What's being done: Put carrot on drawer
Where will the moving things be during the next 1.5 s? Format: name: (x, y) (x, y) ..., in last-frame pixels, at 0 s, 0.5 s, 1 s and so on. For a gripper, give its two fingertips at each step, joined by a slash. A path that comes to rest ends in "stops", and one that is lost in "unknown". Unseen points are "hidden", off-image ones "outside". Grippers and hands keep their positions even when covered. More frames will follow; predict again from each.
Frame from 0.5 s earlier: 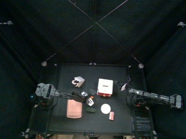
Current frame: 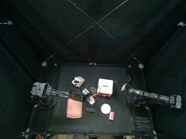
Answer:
orange carrot: (94, 95) (100, 86) (103, 86) (105, 86)
robot's left gripper: (93, 94)/(96, 99) (99, 88)/(102, 92) (104, 86)/(107, 90) (104, 85)/(107, 89)

